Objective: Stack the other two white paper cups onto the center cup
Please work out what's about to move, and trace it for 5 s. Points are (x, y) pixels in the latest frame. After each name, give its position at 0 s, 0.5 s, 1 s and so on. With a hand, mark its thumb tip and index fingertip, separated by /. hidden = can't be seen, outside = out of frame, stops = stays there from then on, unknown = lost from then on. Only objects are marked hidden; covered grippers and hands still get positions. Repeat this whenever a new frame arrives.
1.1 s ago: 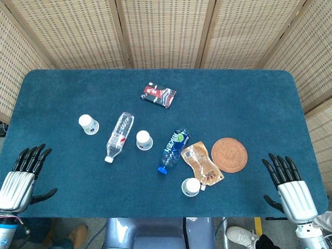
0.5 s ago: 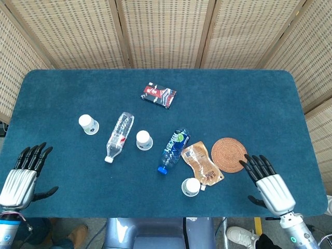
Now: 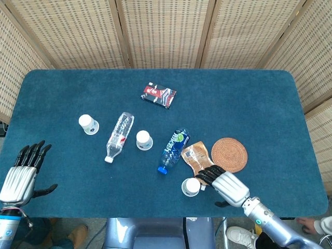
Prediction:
white paper cup: (191, 187) (191, 187) (190, 184) (180, 166) (160, 142) (141, 135) (142, 138) stops
left robot hand: (57, 185)/(51, 145) (57, 184)/(51, 145) (57, 184)/(51, 144) (57, 181)/(50, 142) (55, 176)/(47, 137) (53, 174)/(45, 135) (54, 174)/(45, 135) (54, 170)/(46, 132) (58, 154)/(56, 117) (74, 140)/(79, 106) (86, 134)/(91, 108)
right robot hand: (215, 203)/(196, 176) (200, 199)/(184, 179) (194, 190)/(184, 175) (185, 172)/(175, 156) (164, 148)/(154, 131) (143, 141)/(132, 123) (148, 144)/(129, 117) (166, 137)/(148, 110) (218, 150)/(207, 121) (255, 168)/(250, 135) (259, 171)/(256, 136)

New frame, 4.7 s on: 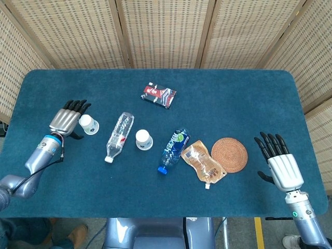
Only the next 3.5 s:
white paper cup: (89, 125) (89, 124) (91, 120) (119, 122) (141, 128) (145, 132) (144, 136) (144, 139)
left robot hand: (84, 137)/(91, 104) (87, 131)/(91, 111) (91, 125)/(93, 109) (118, 129)/(122, 110) (139, 135)/(147, 115) (143, 137)/(151, 117) (141, 141)/(154, 114) (122, 141)/(131, 105)
right robot hand: (258, 172)/(255, 137) (259, 170)/(256, 136) (259, 169)/(257, 135) (260, 168)/(260, 133) (262, 167)/(263, 132) (264, 167)/(266, 131) stops

